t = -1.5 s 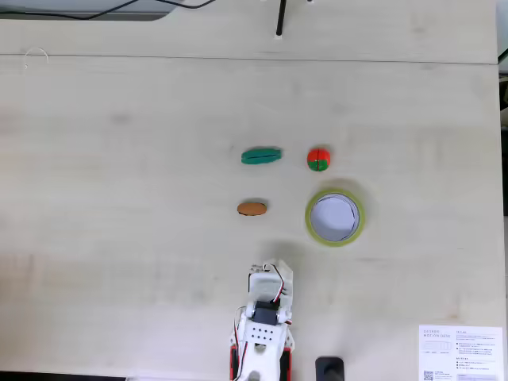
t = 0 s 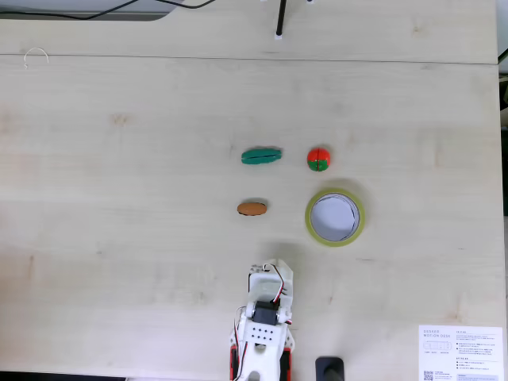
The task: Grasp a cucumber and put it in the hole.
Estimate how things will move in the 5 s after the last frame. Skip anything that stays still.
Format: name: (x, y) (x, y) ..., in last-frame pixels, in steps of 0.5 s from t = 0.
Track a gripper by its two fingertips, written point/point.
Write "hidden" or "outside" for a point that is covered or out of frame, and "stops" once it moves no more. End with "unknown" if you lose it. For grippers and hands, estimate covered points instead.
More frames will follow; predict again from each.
gripper: (279, 263)/(279, 263) (279, 263)/(279, 263) (279, 263)/(279, 263) (279, 263)/(279, 263) (279, 263)/(279, 263) (279, 263)/(279, 263) (282, 249)/(282, 249) (287, 229)/(280, 228) (296, 178)/(268, 184) (288, 159)/(261, 183) (290, 138)/(269, 164)

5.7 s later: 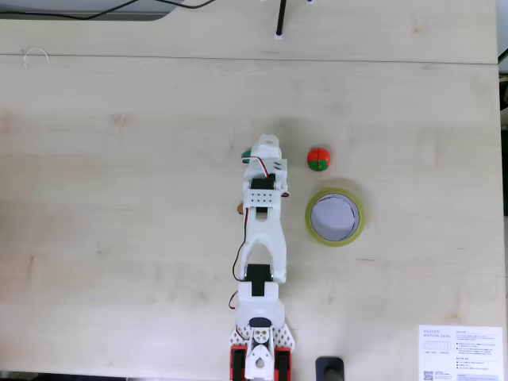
green toy cucumber: (261, 156) (261, 155) (260, 153) (261, 154) (261, 155) (262, 158) (263, 162) (274, 164) (293, 162) (321, 175) (341, 199)
gripper: (266, 137)/(252, 162) (265, 132)/(253, 154) (264, 147)/(255, 164) (264, 158)/(258, 168) (264, 162)/(260, 170) (264, 168)/(261, 174) (264, 169)/(260, 176) (270, 165)/(265, 170) (290, 151)/(283, 154) (340, 177)/(331, 176) (353, 206)/(345, 202)

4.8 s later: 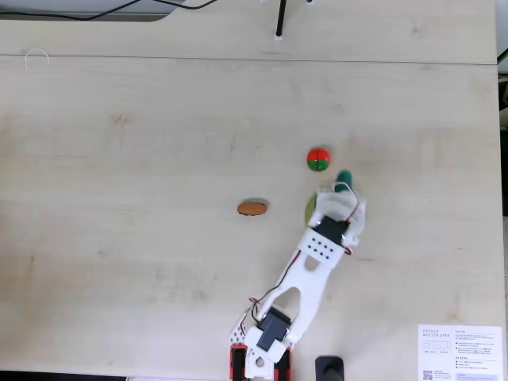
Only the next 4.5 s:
green toy cucumber: (340, 190) (342, 206) (340, 209) (336, 217) stops
gripper: (351, 197)/(343, 194) (351, 211)/(343, 207) (351, 210)/(329, 199) (353, 209)/(321, 193) (331, 234)/(300, 219) (313, 253)/(289, 243) (297, 255)/(281, 250) (287, 262)/(287, 262) stops

